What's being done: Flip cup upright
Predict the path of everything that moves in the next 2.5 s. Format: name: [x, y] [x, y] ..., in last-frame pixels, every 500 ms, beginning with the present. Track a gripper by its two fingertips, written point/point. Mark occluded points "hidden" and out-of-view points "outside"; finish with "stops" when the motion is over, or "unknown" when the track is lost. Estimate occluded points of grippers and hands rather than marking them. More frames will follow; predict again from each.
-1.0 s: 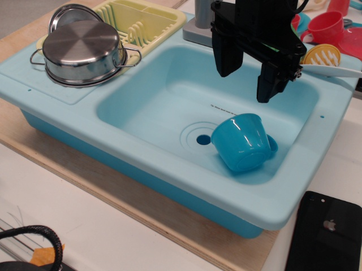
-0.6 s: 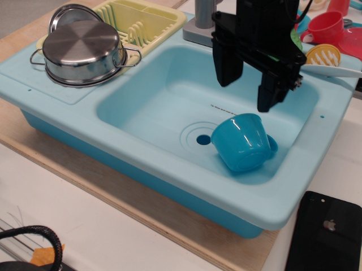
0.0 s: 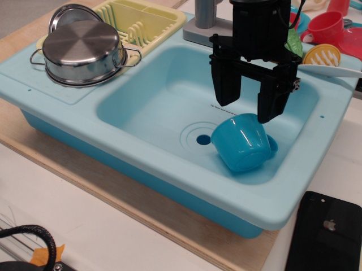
blue plastic cup: [243, 143] [241, 143] [235, 142] [232, 142] stops
black robot gripper: [225, 104]/[263, 122] [233, 119]/[268, 131] [236, 135]/[257, 144] [237, 142]/[252, 150] stops

